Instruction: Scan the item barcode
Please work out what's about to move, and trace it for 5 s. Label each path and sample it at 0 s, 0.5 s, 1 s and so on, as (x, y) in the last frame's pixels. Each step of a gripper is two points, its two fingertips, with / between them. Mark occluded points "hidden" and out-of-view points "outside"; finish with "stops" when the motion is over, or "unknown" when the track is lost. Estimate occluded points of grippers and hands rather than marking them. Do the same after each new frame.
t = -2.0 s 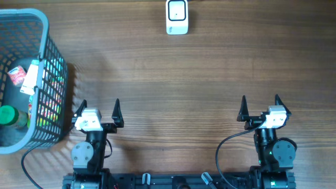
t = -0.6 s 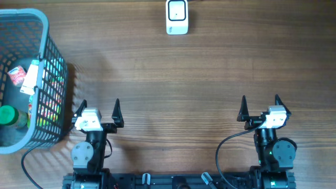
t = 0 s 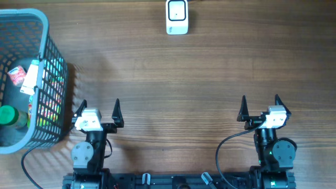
green-lidded jar: (13, 117) (13, 117) (13, 117) hidden hidden hidden (13, 117) (13, 117) (14, 116) hidden (161, 54)
robot's left gripper: (87, 100)/(115, 100) (87, 100)/(115, 100) (87, 100)/(115, 99) (107, 96)/(133, 108) (64, 64)/(98, 58) outside outside/(6, 100) (12, 126)/(19, 101) (6, 130)/(15, 106) outside (110, 40)/(123, 28)

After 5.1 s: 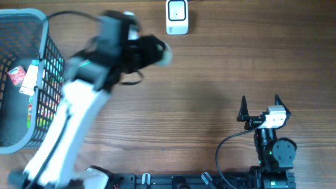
green-lidded jar: (161, 54) (176, 78) (187, 94) (190, 95) stops
robot's left gripper: (147, 54)/(164, 47) (172, 70)/(187, 77) (187, 80)/(205, 95) (13, 50)/(37, 20) (15, 99)/(29, 73) (20, 94)/(42, 76) (19, 85)/(47, 81) (19, 87)/(47, 85) (21, 90)/(31, 90) (11, 78)/(18, 76) (8, 84)/(38, 75)

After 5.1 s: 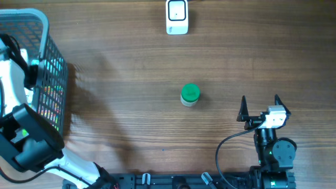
white and blue box: (30, 87) (30, 76) (27, 76) (19, 69) (5, 47) (54, 41) (123, 54) (160, 79) (166, 87) (170, 88) (170, 88)
robot's left gripper: (14, 87)/(43, 81) (21, 95)/(49, 93) (14, 96)/(31, 95) (15, 91)/(18, 90) (12, 51)/(15, 49) (49, 38)/(51, 39) (143, 50)/(144, 52) (154, 81)/(160, 81) (141, 81)/(165, 79) (15, 60)/(46, 36) (12, 97)/(20, 67)

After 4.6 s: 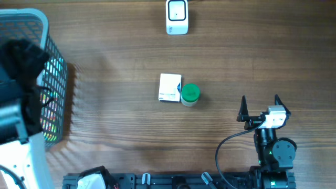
Haribo candy bag: (39, 117) (39, 117) (39, 117) (38, 116) (12, 78) (98, 76) (129, 95) (136, 111) stops
robot's left gripper: (3, 74)/(28, 45) (20, 101)/(25, 71) (32, 125)/(35, 100) (36, 127)/(36, 112) (22, 89)/(22, 89) (92, 58)/(92, 58) (142, 97)/(146, 97) (47, 39)/(80, 17) outside (40, 80)/(45, 56) (51, 76)/(51, 76)

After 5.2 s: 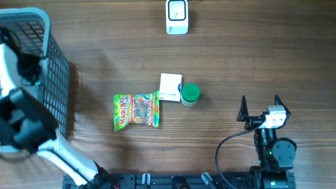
teal packet: (38, 74) (111, 16) (169, 56) (215, 88) stops
robot's left gripper: (40, 78)/(41, 78) (108, 12)/(109, 12) (210, 70)/(211, 70) (212, 88)/(229, 85) (168, 47)/(187, 40) (16, 72)/(35, 38) outside (12, 96)/(12, 72) (10, 88)/(13, 64) (13, 87)/(17, 64) (17, 83)/(19, 75)

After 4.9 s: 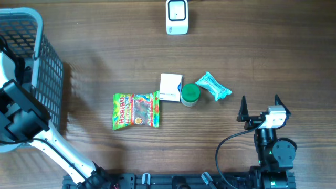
robot's left gripper: (16, 83)/(18, 73) outside (80, 62)/(89, 51) (159, 106)/(172, 102) (157, 97)/(182, 90) outside outside outside outside outside (7, 135)/(54, 135)

